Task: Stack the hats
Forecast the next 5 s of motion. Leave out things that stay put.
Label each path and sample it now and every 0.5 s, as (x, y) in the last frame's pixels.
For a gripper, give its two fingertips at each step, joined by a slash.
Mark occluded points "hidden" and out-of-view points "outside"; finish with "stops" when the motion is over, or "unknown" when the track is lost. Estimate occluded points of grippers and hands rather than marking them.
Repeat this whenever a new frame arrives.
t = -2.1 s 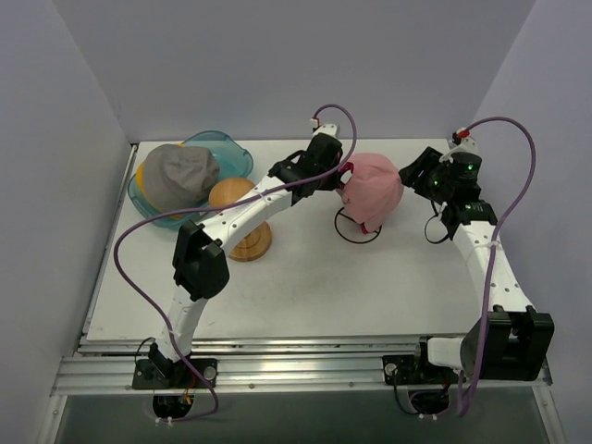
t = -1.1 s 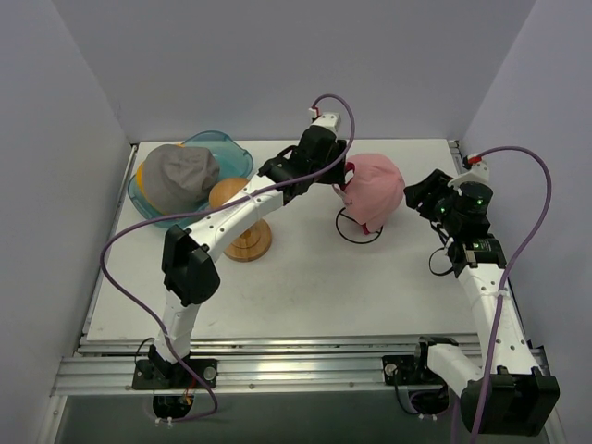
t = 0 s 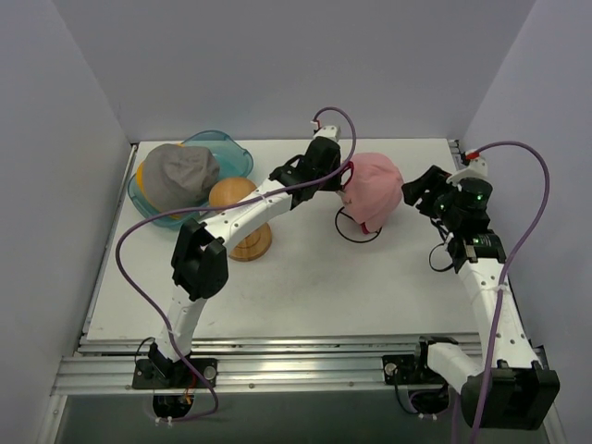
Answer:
robot's left gripper: (334, 179)/(340, 179) (335, 176)/(340, 176) (337, 175)/(342, 175) (337, 177)/(344, 176) (338, 180)/(346, 179) (329, 193)/(348, 191) (316, 194)/(344, 193) (304, 178)/(336, 177) (281, 176)/(316, 185) (245, 228)/(279, 238) (228, 229)/(262, 236)
robot's right gripper: (405, 186)/(420, 193) (413, 179)/(428, 186) (413, 180)/(428, 187) (409, 181)/(425, 187) (407, 183)/(422, 190) (406, 182)/(421, 188) (405, 182)/(421, 188) (400, 180)/(416, 186) (336, 193)/(356, 192) (315, 211)/(335, 208) (313, 227)/(331, 223)

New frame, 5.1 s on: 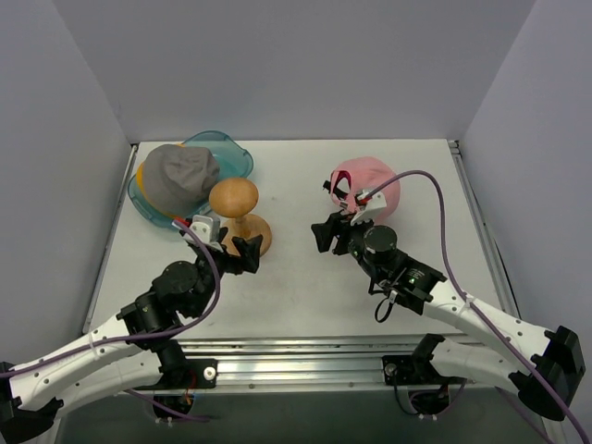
grey bucket hat: (179, 179) (179, 179) (179, 179) (179, 179) (179, 179) (179, 179) (180, 179) (182, 179) (187, 173) (207, 168) (237, 187)
robot's left gripper: (228, 227)/(262, 234) (163, 144)/(200, 129) (171, 171)/(200, 161) (183, 174)/(202, 169) (188, 172)/(200, 169) (200, 166)/(219, 167) (199, 172)/(206, 173) (194, 161)/(194, 161) (190, 147)/(190, 147) (200, 130)/(200, 130) (206, 150)/(206, 150)

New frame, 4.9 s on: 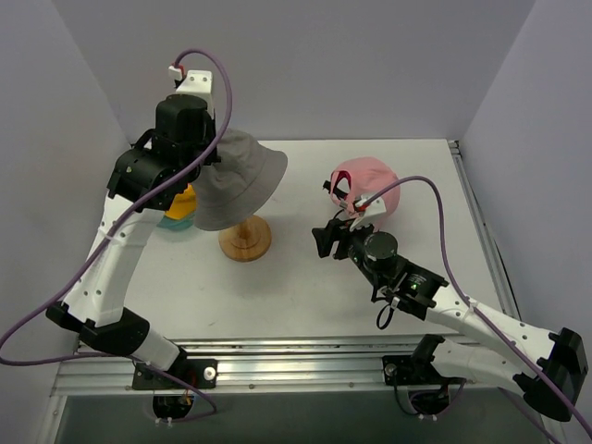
grey bucket hat: (237, 179) (236, 211) (245, 215) (243, 217) stops
robot's left gripper: (206, 141)/(206, 141) (220, 179)/(220, 179) (223, 186)/(236, 187) (233, 179)/(249, 181) (246, 183)/(261, 186) (253, 182)/(268, 185) (249, 159)/(270, 163) (159, 151)/(183, 144) (150, 180)/(168, 168) (162, 189)/(177, 178) (173, 184)/(173, 184)

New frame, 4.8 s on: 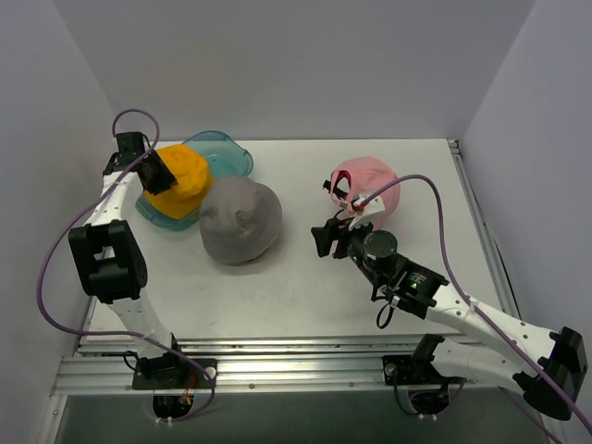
yellow bucket hat: (176, 181) (167, 183) (169, 162) (192, 173) (212, 191) (222, 201) (226, 207) (235, 208) (240, 207) (237, 209) (236, 209)
robot's left gripper: (169, 186)/(176, 181) (164, 167)/(164, 167) (162, 136)/(162, 136) (187, 141)/(187, 141) (218, 160)/(218, 160) (221, 183)/(221, 183) (216, 194)/(216, 194) (214, 207)/(214, 207) (193, 202)/(206, 193) (182, 225)/(191, 211) (187, 230)/(195, 217)
robot's right gripper: (314, 228)/(333, 223) (313, 229)/(333, 223) (312, 229)/(331, 224) (296, 204)/(317, 197) (262, 174)/(283, 170) (252, 170)/(268, 168) (253, 183)/(267, 182) (256, 183)/(256, 183) (252, 175)/(252, 175) (250, 183)/(252, 183) (262, 174)/(274, 172)

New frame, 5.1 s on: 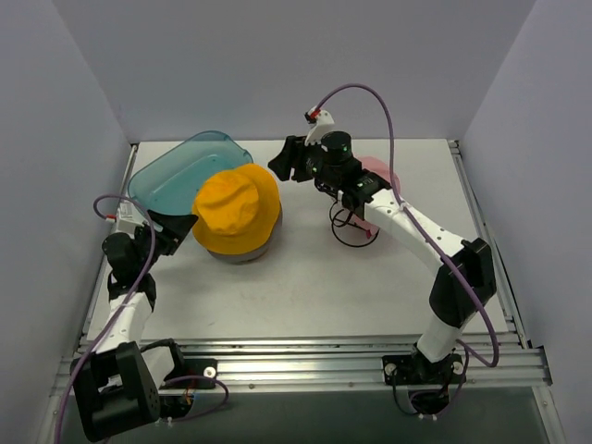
grey bucket hat: (240, 220) (240, 220) (240, 220) (240, 220) (240, 219) (240, 218) hidden hidden hidden hidden (256, 210)
yellow bucket hat: (236, 209) (236, 209) (237, 209) (236, 209) (237, 211) (237, 212) (241, 215) (244, 214) (251, 212) (257, 210) (257, 207)
robot's left gripper: (189, 228)/(196, 215) (191, 228)/(198, 216) (191, 229)/(198, 218) (197, 224)/(199, 221) (200, 224)/(200, 224) (196, 224)/(196, 224) (207, 226)/(207, 226) (207, 225)/(207, 225) (212, 223)/(212, 223) (216, 224)/(216, 224) (205, 232)/(208, 229)
robot's right gripper: (269, 164)/(282, 162) (265, 176)/(275, 173) (257, 178)/(266, 176) (257, 180)/(262, 179) (260, 185)/(260, 185) (264, 185)/(264, 185) (268, 187)/(268, 187) (271, 187)/(271, 187) (278, 188)/(278, 188) (290, 193)/(290, 193) (296, 199)/(296, 199)

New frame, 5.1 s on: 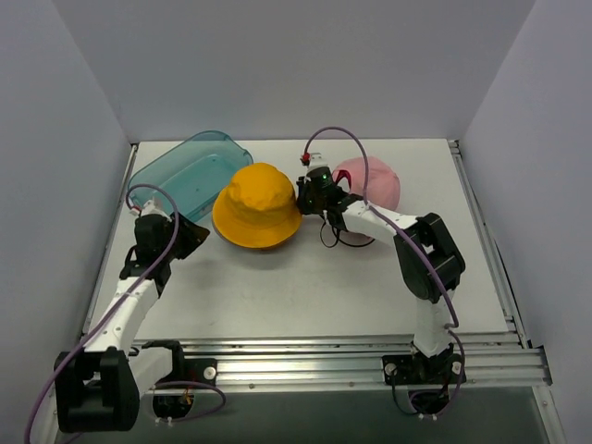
robot's left gripper: (198, 239)/(208, 230) (200, 223)/(214, 214) (232, 232)/(247, 227) (232, 242)/(247, 235) (213, 220)/(231, 215) (222, 233)/(240, 229) (219, 232)/(239, 228) (219, 232)/(238, 229) (218, 232)/(238, 229) (216, 232)/(239, 229) (213, 230)/(241, 225)
robot's right gripper: (298, 202)/(299, 202) (301, 204)/(307, 203) (299, 183)/(307, 182) (290, 172)/(299, 171) (334, 162)/(343, 161) (336, 182)/(344, 181) (331, 185)/(334, 184) (326, 193)/(326, 193) (325, 197)/(325, 197) (324, 201)/(329, 200) (326, 195)/(335, 193)

